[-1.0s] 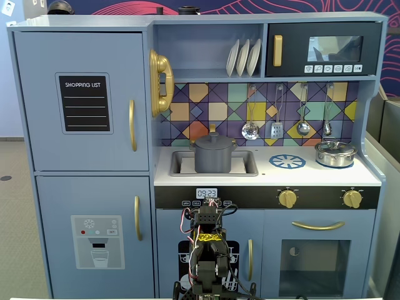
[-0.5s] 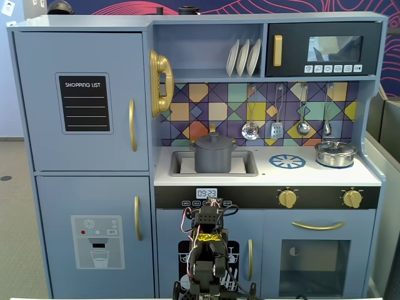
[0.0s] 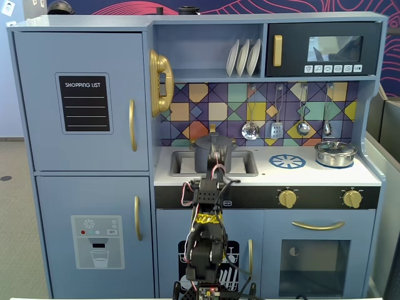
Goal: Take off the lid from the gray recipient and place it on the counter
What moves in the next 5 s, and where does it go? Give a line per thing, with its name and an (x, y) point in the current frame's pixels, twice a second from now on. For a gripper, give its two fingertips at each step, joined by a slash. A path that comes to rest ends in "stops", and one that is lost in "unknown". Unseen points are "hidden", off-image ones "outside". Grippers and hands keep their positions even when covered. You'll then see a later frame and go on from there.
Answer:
gray pot lid: (213, 141) (213, 141) (213, 141) (213, 141) (213, 141) (213, 140) (238, 140) (263, 140) (279, 152) (281, 164) (280, 169)
black robot gripper: (213, 181)/(218, 181) (207, 150)/(218, 150) (207, 139)/(221, 139) (208, 136)/(222, 136) (209, 135)/(219, 135) (209, 134)/(217, 134) (234, 134)/(241, 135) (259, 134)/(266, 136) (276, 146)/(283, 148) (278, 157)/(285, 159) (277, 162)/(287, 165)

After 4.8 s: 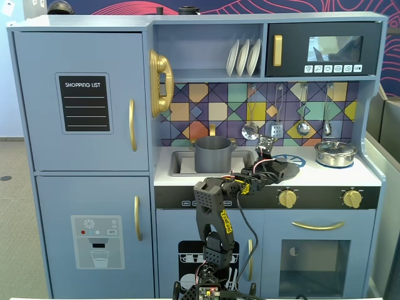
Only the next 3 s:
black robot gripper: (278, 163)/(285, 164) (276, 162)/(289, 165) (270, 157)/(285, 161) (244, 162)/(255, 164) (215, 190)/(220, 191) (212, 217)/(216, 217) (210, 233)/(214, 233)

